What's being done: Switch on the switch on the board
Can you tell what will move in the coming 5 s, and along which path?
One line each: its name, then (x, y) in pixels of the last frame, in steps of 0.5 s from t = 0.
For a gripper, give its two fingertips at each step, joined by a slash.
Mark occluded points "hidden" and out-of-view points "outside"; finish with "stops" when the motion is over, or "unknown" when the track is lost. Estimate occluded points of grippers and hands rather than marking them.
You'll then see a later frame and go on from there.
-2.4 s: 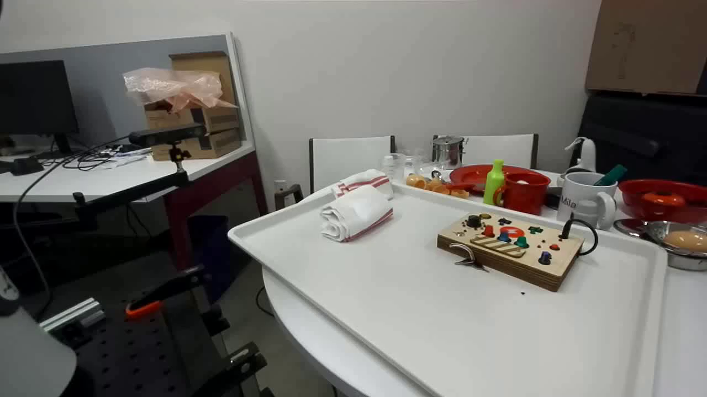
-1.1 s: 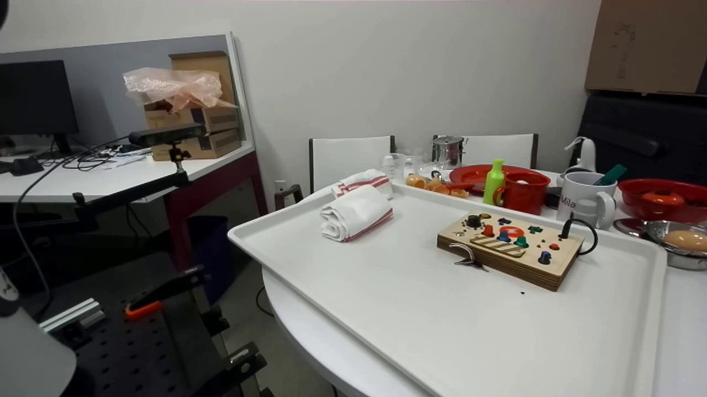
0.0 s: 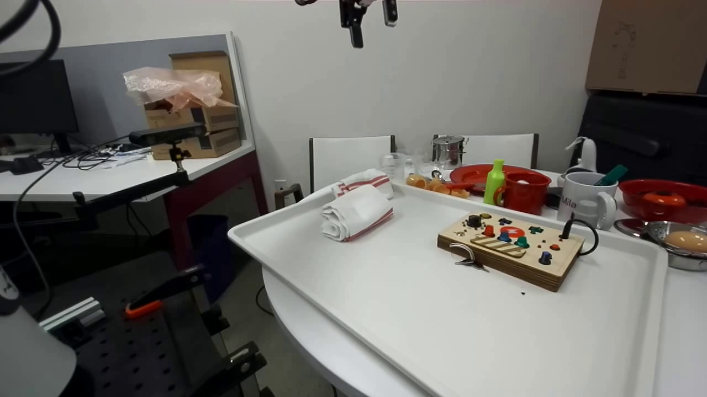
gripper: (393, 26)/(362, 48) (417, 11)/(392, 42) (417, 19)/(391, 46) (488, 69)/(451, 89) (513, 144)/(467, 145) (512, 164)/(465, 161) (505, 162)/(457, 159) (515, 182)/(465, 175) (512, 185)/(464, 178) stops

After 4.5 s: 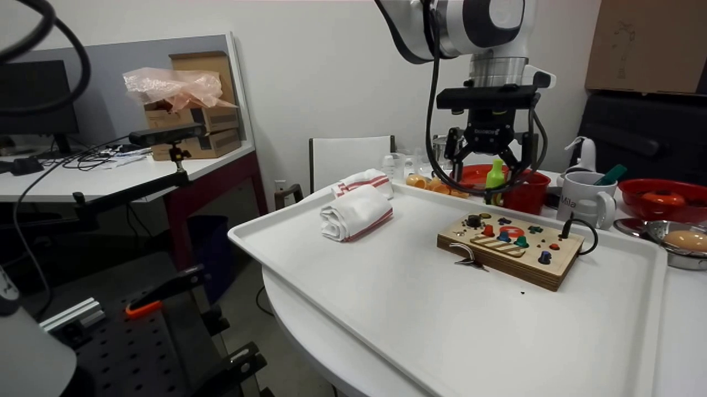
gripper: (507, 190)/(460, 184) (511, 190)/(465, 183) (506, 198)/(461, 191) (495, 208)/(465, 202) (483, 206)/(478, 205) (479, 208)/(479, 208) (484, 210)/(484, 210) (487, 212)/(487, 212) stops

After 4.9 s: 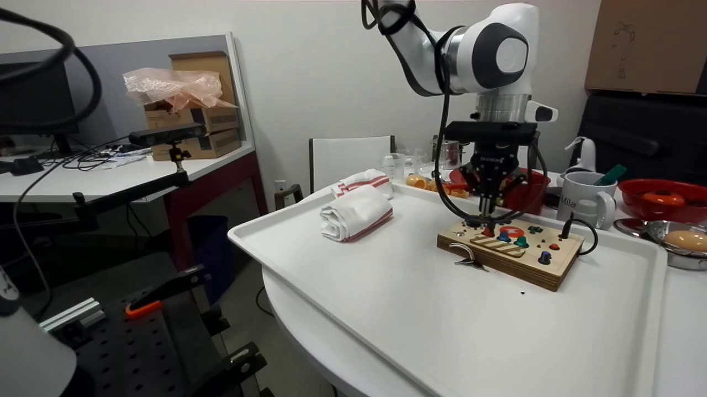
gripper: (487, 215)/(487, 215) (487, 216)/(487, 215) (491, 215)/(491, 214) (498, 216)/(497, 216) (498, 212)/(498, 212) (493, 204)/(493, 204) (474, 211)/(473, 211) (476, 212)/(476, 212) (479, 212)/(478, 212) (479, 211)/(479, 211) (477, 217)/(476, 217)

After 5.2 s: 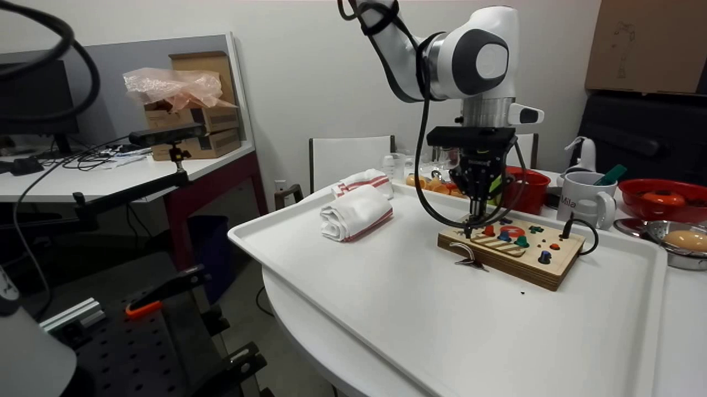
gripper: (478, 217)/(478, 217) (486, 215)/(485, 215) (492, 213)/(492, 213) (493, 213)/(492, 213) (495, 209)/(494, 209) (490, 211)/(489, 211) stops

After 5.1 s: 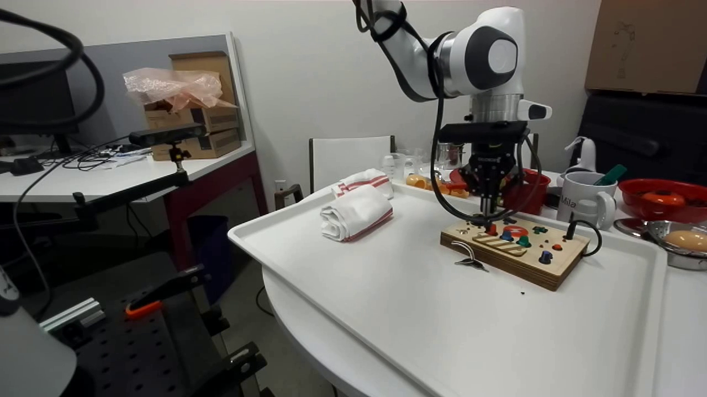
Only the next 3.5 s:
gripper: (489, 215)/(489, 215) (491, 214)/(491, 214) (511, 187)/(510, 187) (511, 159)/(511, 159) (498, 151)/(495, 151) (505, 132)/(474, 132) stops

